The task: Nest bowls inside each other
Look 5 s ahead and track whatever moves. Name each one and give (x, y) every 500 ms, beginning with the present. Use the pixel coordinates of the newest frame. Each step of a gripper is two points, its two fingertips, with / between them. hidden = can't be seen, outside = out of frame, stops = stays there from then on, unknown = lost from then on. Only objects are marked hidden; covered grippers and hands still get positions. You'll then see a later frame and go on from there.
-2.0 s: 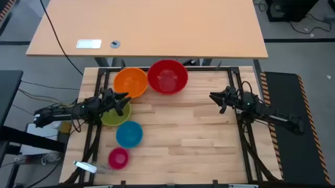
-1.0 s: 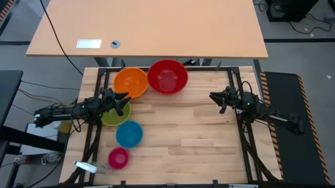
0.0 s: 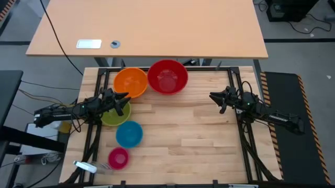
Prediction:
robot's left gripper: (128, 94)/(131, 98) (126, 89)/(126, 92) (124, 87)/(123, 89) (120, 84)/(119, 85) (124, 85)/(126, 86) (119, 86)/(124, 86) (119, 87)/(124, 88) (113, 84)/(118, 83) (105, 81)/(111, 80) (101, 79)/(107, 78) (111, 86)/(117, 86)
robot's right gripper: (210, 95)/(210, 93) (210, 95)/(210, 93) (218, 82)/(219, 81) (213, 83)/(213, 82) (185, 81)/(186, 79) (170, 87)/(171, 85) (156, 97)/(157, 94) (142, 96)/(143, 93) (145, 98)/(146, 95) (146, 99)/(147, 97) (146, 101)/(147, 98)

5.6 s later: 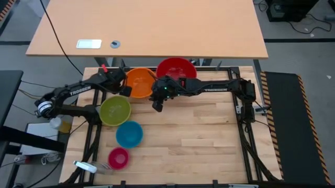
orange bowl: (140, 83) (140, 83) (140, 83) (140, 83) (140, 83) (141, 80) (141, 76) (152, 67) (176, 66) (182, 72) (183, 76)
robot's left gripper: (118, 90)/(123, 91) (113, 85)/(119, 87) (117, 84)/(123, 86) (120, 85)/(125, 88) (120, 85)/(125, 88) (123, 87)/(127, 89) (123, 86)/(127, 88) (123, 80)/(126, 83) (128, 81)/(132, 84) (129, 82)/(133, 85) (129, 86)/(132, 89)
robot's right gripper: (149, 99)/(150, 96) (147, 95)/(147, 92) (139, 90)/(140, 85) (144, 95)/(144, 90) (147, 100)/(146, 94) (149, 100)/(148, 98) (146, 98)/(146, 98) (148, 86)/(148, 86) (171, 80)/(171, 80) (176, 89)/(176, 88) (178, 88)/(180, 83)

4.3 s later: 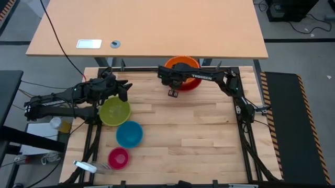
green bowl: (115, 111) (115, 111) (115, 111) (115, 111) (115, 111) (118, 111) (127, 109) (133, 108) (134, 108) (137, 108) (143, 106)
robot's left gripper: (128, 81)/(132, 84) (129, 84)/(132, 87) (127, 94)/(131, 97) (125, 104)/(128, 108) (120, 109)/(124, 112) (132, 107)/(136, 111) (143, 101)/(146, 105) (122, 93)/(127, 96) (118, 95)/(122, 97) (119, 96)/(124, 98) (122, 95)/(127, 97)
robot's right gripper: (176, 86)/(176, 85) (178, 91)/(180, 87) (169, 87)/(172, 80) (157, 96)/(159, 89) (157, 98)/(159, 91) (160, 100)/(162, 92) (164, 96)/(168, 89) (150, 101)/(153, 96) (145, 105)/(149, 101) (148, 107)/(152, 103) (152, 105)/(152, 105)

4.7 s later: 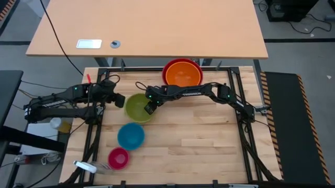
green bowl: (140, 108) (145, 105) (152, 97) (163, 75) (177, 74) (185, 75) stops
robot's left gripper: (120, 95)/(125, 97) (124, 93)/(128, 96) (130, 84)/(134, 87) (134, 85)/(136, 89) (134, 88)/(137, 92) (139, 93)/(141, 96) (138, 93)/(140, 97) (133, 104)/(135, 108) (133, 120)/(134, 126) (128, 125)/(129, 132) (130, 119)/(133, 125)
robot's right gripper: (150, 106)/(153, 103) (154, 103)/(154, 103) (157, 88)/(157, 88) (173, 64)/(173, 64) (188, 64)/(189, 64) (193, 69)/(194, 68) (190, 65)/(197, 62) (176, 67)/(184, 62) (166, 93)/(171, 84) (169, 101)/(173, 93) (184, 86)/(190, 78)

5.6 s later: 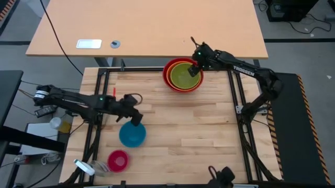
blue bowl: (132, 134) (132, 134) (132, 134) (132, 134) (132, 134) (140, 128) (141, 128) (142, 128) (143, 127) (146, 127) (152, 118)
robot's left gripper: (138, 111)/(143, 115) (148, 104)/(152, 108) (147, 109)/(150, 113) (127, 118)/(130, 123) (126, 120)/(128, 126) (142, 114)/(147, 118) (142, 110)/(145, 113) (134, 101)/(137, 103) (133, 96)/(137, 99) (135, 95)/(138, 97) (127, 110)/(131, 113)
robot's right gripper: (192, 68)/(198, 64) (191, 72)/(196, 68) (190, 69)/(195, 65) (181, 76)/(186, 70) (173, 94)/(177, 88) (175, 95)/(180, 88) (170, 101)/(173, 94) (153, 121)/(155, 114) (148, 121)/(150, 115) (150, 117)/(150, 116) (153, 110)/(153, 110)

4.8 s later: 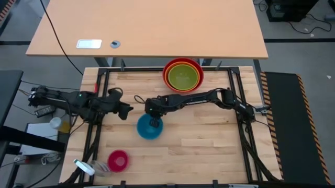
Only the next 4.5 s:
blue bowl: (150, 126) (154, 104) (171, 73) (183, 78) stops
small pink bowl: (118, 161) (118, 161) (118, 161) (118, 161) (118, 161) (119, 159) (127, 151) (135, 143) (143, 137) (143, 137)
robot's left gripper: (130, 105)/(133, 108) (128, 113)/(131, 116) (128, 119)/(132, 123) (129, 124)/(132, 128) (126, 135)/(126, 142) (121, 146)/(118, 154) (124, 142)/(123, 149) (136, 133)/(139, 138) (143, 123)/(145, 128) (141, 109)/(144, 115)
robot's right gripper: (152, 114)/(152, 114) (156, 95)/(157, 94) (180, 63)/(181, 63) (187, 71)/(187, 71) (183, 69)/(187, 65) (187, 59)/(192, 54) (182, 71)/(186, 65) (181, 76)/(186, 69) (182, 84)/(185, 77) (167, 116)/(169, 109)

